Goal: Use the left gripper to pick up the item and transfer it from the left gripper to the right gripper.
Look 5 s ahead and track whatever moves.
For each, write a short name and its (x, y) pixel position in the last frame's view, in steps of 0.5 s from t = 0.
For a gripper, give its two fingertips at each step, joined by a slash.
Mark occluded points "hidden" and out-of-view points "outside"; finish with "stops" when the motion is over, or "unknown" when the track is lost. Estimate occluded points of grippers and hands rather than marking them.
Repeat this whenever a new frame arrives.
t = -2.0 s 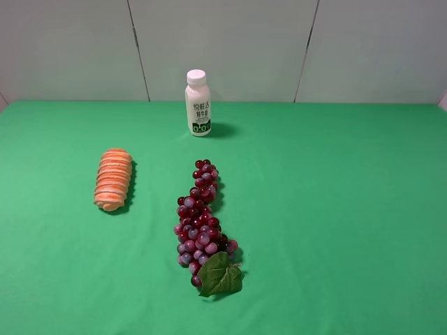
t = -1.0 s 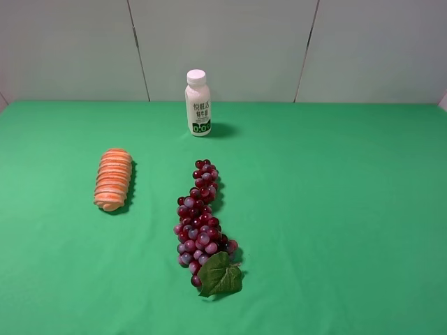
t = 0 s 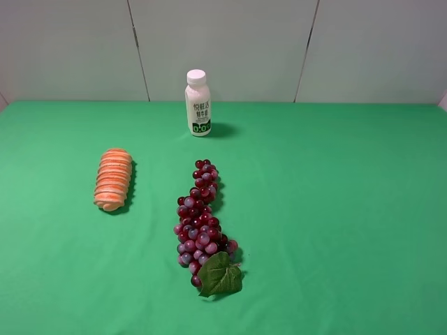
left gripper: outside outside outside outside (2, 204)/(57, 205) (19, 192)/(87, 194) (55, 192)/(116, 195) (78, 195)/(134, 197) (84, 198)/(136, 200) (88, 198)/(134, 201) (96, 197)/(124, 199)

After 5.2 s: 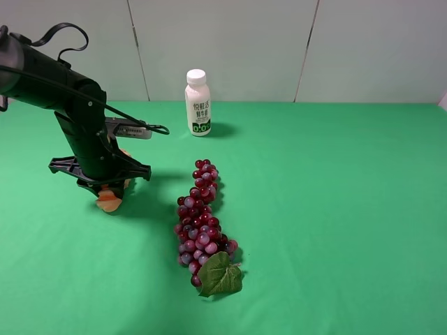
orange striped bread roll: (113, 180) (113, 179) (102, 164) (88, 152) (107, 137) (126, 122) (150, 118) (176, 117) (216, 137) (236, 147) (252, 153)
left gripper: (100, 197)/(119, 198) (100, 196)/(118, 198) (87, 180)/(105, 182) (71, 169)/(91, 172) (87, 154)/(107, 157) (103, 138)/(123, 143) (122, 134)/(140, 140) (140, 133)/(154, 140) (178, 147)/(190, 155) (200, 152)/(211, 161) (217, 155)/(228, 164)
right gripper: outside outside outside outside outside outside outside (362, 124)/(368, 122) (319, 129)/(327, 126) (311, 135)/(319, 132) (308, 140)/(314, 138)

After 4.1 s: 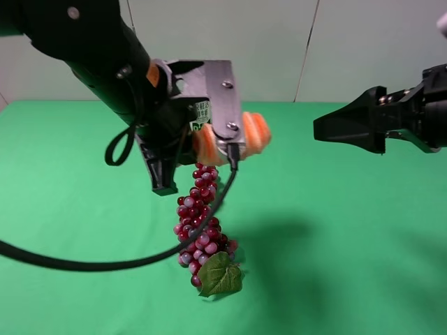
orange striped bread roll: (223, 142) (239, 148) (255, 154) (271, 160) (272, 162) (272, 165) (272, 171) (272, 171) (273, 172) (275, 175) (276, 177)
left gripper: (185, 150)/(197, 158) (202, 153)/(214, 162) (220, 155)/(231, 165) (237, 158)/(248, 168) (236, 154)/(249, 172) (234, 150)/(249, 176) (218, 138)/(241, 202) (181, 123)/(204, 190) outside outside outside
right gripper: (314, 130)/(322, 127) (311, 136)/(318, 133) (308, 141)/(314, 139) (305, 147)/(310, 144) (305, 148)/(310, 145) (306, 148)/(310, 146) (306, 149)/(310, 147) (306, 149)/(310, 147) (307, 151)/(311, 148) (307, 152)/(312, 149) (308, 154)/(313, 151)

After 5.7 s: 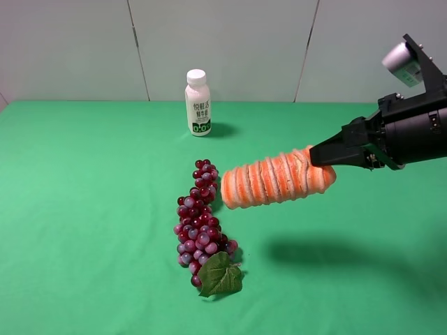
orange striped bread roll: (277, 179) (289, 191) (303, 196) (310, 173) (312, 170) (309, 181) (302, 187) (294, 192) stops
right gripper: (310, 157)/(314, 154) (318, 168)/(322, 164) (329, 173)/(333, 168) (337, 153)/(339, 149) (331, 148)/(335, 151) (321, 164)/(328, 167) (322, 178)/(320, 177) (325, 190)/(312, 184) (330, 184)/(313, 177) (333, 165)/(322, 158) (344, 155)/(349, 149)

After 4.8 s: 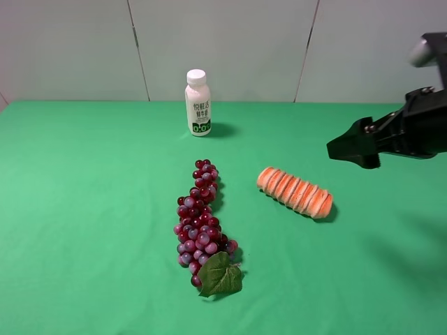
right gripper: (329, 151)/(332, 147) (367, 160)/(373, 153) outside outside outside outside outside outside outside outside outside

